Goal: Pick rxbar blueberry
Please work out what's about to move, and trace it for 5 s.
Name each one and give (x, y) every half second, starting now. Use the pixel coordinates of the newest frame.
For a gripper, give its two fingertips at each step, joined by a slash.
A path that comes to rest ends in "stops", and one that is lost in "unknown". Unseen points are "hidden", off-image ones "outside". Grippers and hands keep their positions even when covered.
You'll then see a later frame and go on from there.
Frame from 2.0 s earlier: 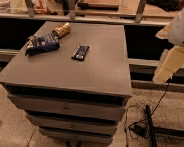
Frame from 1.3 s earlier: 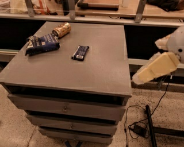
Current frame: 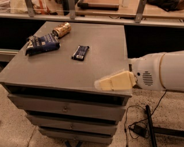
robot gripper with yellow fingers: (96, 85)/(129, 61) (88, 80)/(124, 58) (81, 76)/(118, 55) (73, 73)/(113, 53) (67, 74)/(105, 55) (65, 73)/(104, 58) (63, 69)/(101, 56) (60, 65)/(98, 54) (58, 61)/(95, 52) (60, 58)/(96, 50) (62, 55)/(97, 49)

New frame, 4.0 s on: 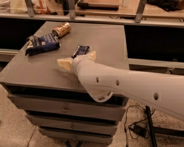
dark blue rxbar blueberry bar: (80, 53) (80, 53) (80, 53) (80, 53) (80, 53) (80, 53) (81, 52) (81, 47) (83, 37) (84, 31) (81, 31)
robot gripper with yellow fingers: (58, 61)/(95, 52) (60, 58)/(96, 50) (62, 55)/(97, 49) (63, 54)/(97, 49) (64, 55)/(97, 49) (67, 54)/(92, 49) (71, 52)/(88, 48) (74, 47)/(86, 43) (76, 38)/(88, 34) (79, 32)/(89, 27) (77, 33)/(86, 27)

